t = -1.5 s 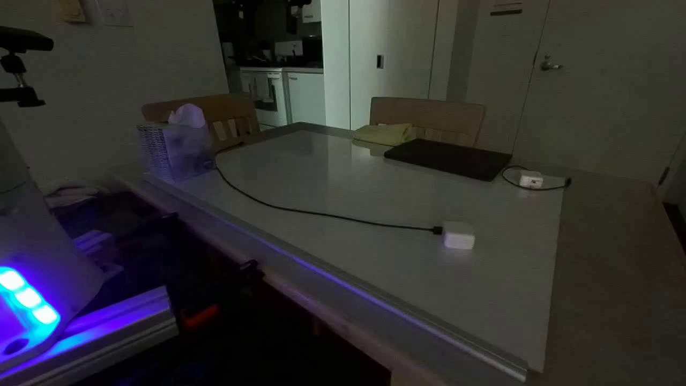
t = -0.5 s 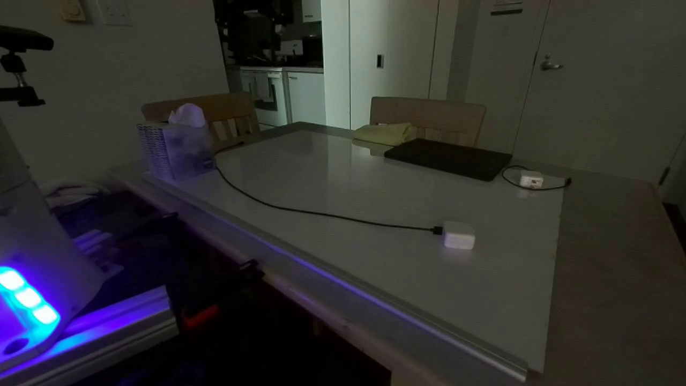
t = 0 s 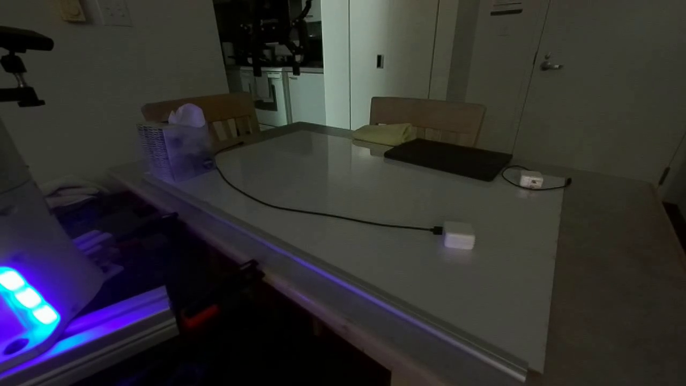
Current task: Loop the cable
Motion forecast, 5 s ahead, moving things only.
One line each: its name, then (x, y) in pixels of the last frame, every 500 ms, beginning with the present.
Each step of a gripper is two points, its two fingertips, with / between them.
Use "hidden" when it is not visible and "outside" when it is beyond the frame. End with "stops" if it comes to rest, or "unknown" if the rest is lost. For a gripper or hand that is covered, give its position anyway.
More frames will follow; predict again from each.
gripper: (297, 75)/(261, 77) (297, 78)/(262, 79) (296, 81)/(263, 81) (290, 88)/(259, 87) (291, 90)/(260, 89) (283, 95)/(254, 93) (272, 100)/(244, 97) (260, 102)/(233, 98) (251, 116)/(225, 113) (249, 117)/(223, 114) (239, 128)/(213, 126)

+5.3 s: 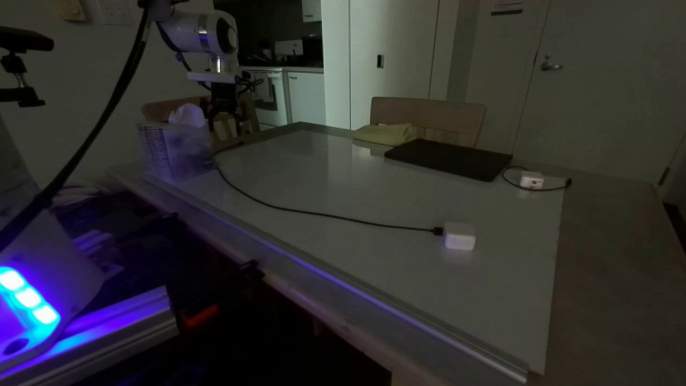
gripper: (239, 133)/(213, 131) (243, 130)/(219, 128) (245, 133)/(220, 127) (243, 132)/(219, 126) (241, 130)/(216, 125) (243, 131)/(219, 127) (237, 135)/(214, 131) (245, 137)/(224, 135) stops

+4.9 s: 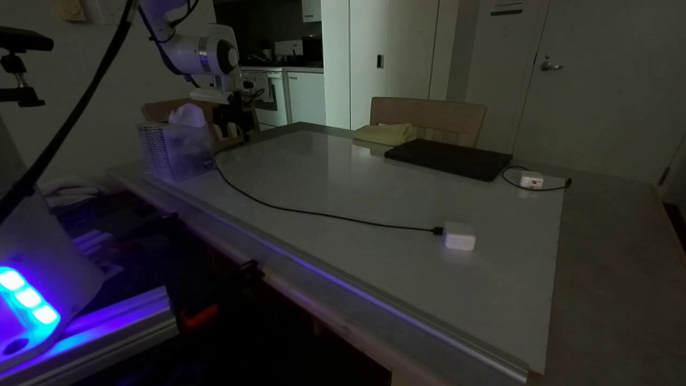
gripper: (247, 140)/(227, 137) (246, 143)/(226, 139) (243, 145)/(229, 142) (237, 145)/(233, 144) (237, 142)/(236, 142) (241, 135)/(241, 135) (242, 133)/(242, 133) (240, 132)/(240, 132) (240, 133)/(240, 132) (248, 132)/(248, 131) (270, 137)/(270, 137)

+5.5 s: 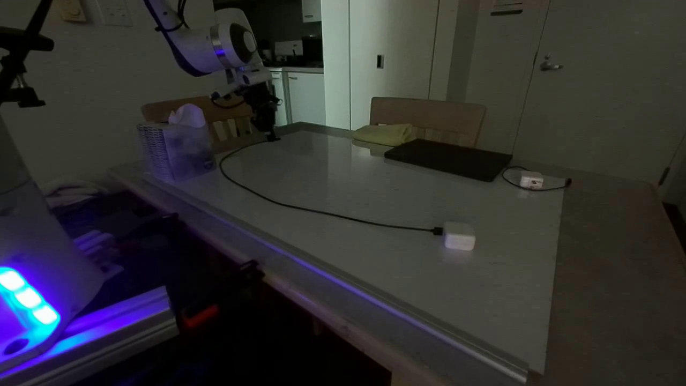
gripper: (272, 140)/(273, 139) (277, 143)/(277, 142) (290, 150)/(291, 149) (288, 154)/(289, 154) (291, 155)/(292, 154) (312, 152)/(313, 152) (312, 154)/(313, 154) (320, 161)/(322, 161) (312, 173)/(322, 176) (309, 163)/(330, 168) (301, 146)/(330, 148)

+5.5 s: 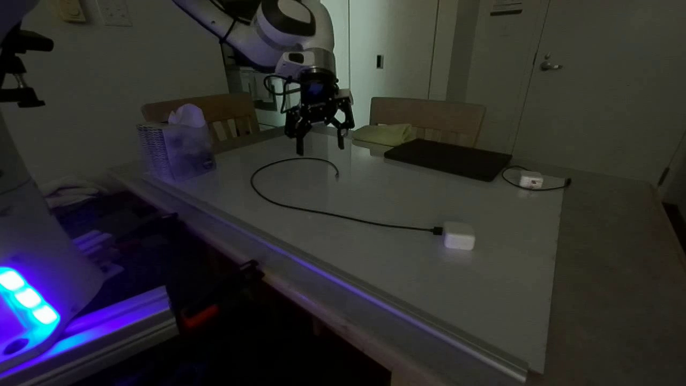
gripper: (303, 153)/(341, 146) (304, 153)/(342, 145) (320, 149)/(360, 132) (335, 152)/(375, 131) (343, 149)/(383, 127) (387, 161)/(423, 137) (393, 167)/(429, 142) (397, 164)/(428, 139) (396, 172)/(429, 149) (397, 177)/(426, 156) (413, 180)/(433, 159)

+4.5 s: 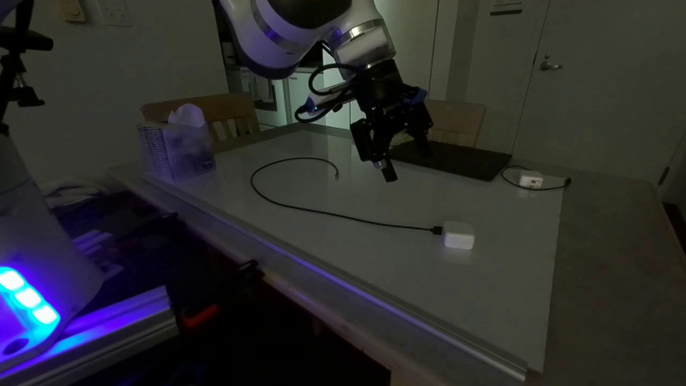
gripper: (396, 177)/(426, 156) (412, 179)/(432, 159) (413, 181)/(432, 160) (427, 186)/(441, 165) (446, 200)/(454, 177) (455, 197)/(454, 170) (452, 199)/(452, 173) (446, 207)/(447, 181) (441, 225)/(440, 195) stops

